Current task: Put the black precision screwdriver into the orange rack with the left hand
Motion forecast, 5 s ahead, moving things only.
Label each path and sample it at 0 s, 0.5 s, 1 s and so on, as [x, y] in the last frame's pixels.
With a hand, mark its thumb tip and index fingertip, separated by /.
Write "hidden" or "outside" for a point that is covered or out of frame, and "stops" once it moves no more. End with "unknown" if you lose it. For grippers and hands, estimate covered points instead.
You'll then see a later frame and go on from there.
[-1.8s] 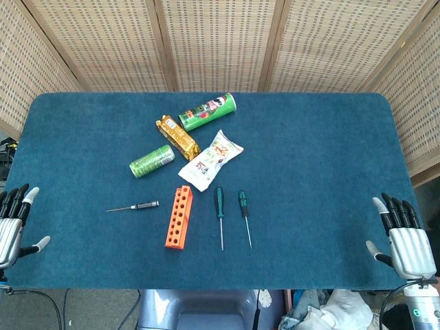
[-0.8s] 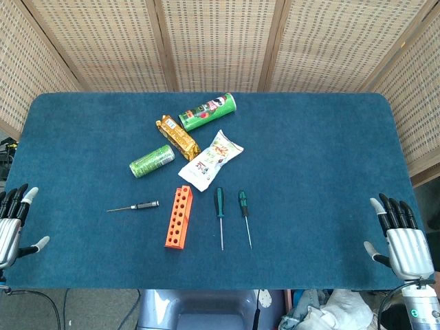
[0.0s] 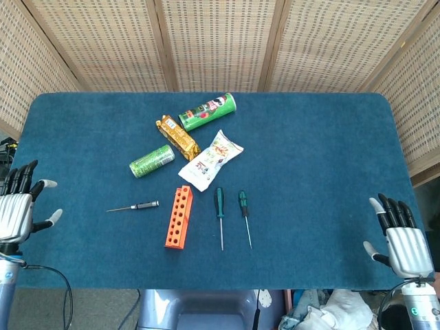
black precision screwdriver: [137, 206] [137, 206] [137, 206] [137, 206] [137, 206] [137, 206] [138, 205] [151, 199] [159, 195] [167, 192] [179, 196]
left robot hand: [60, 211]/[56, 184] [95, 195]/[94, 179] [124, 204]/[125, 190] [137, 207]/[138, 195] [144, 208]/[145, 197] [149, 208]/[150, 198] [151, 206]/[151, 199] [162, 202]/[163, 194] [165, 198]/[165, 189] [169, 196]/[169, 186] [181, 201]/[180, 191]

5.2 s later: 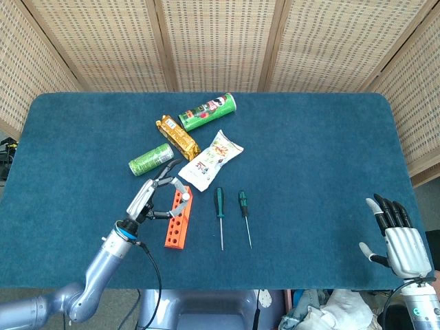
left robot hand: [186, 203]/[185, 192] [187, 202]/[187, 192] [189, 201]/[189, 192] [190, 203]/[190, 194] [191, 206]/[190, 196] [187, 206]/[187, 196] [188, 207]/[188, 197] [183, 207]/[182, 197] [179, 207]/[178, 197] stops

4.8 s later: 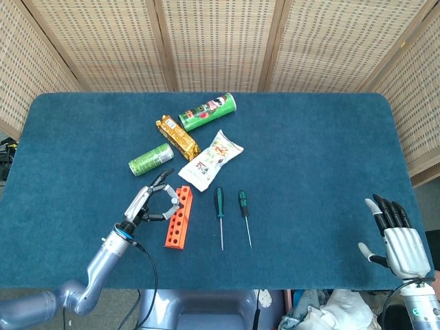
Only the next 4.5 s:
left robot hand: [177, 206]/[176, 197] [175, 205]/[177, 194] [175, 204]/[179, 192] [171, 204]/[177, 180] [155, 202]/[168, 179] [161, 206]/[178, 184] [168, 208]/[187, 187] [172, 210]/[191, 189] [173, 211]/[192, 189] [168, 206]/[184, 181]

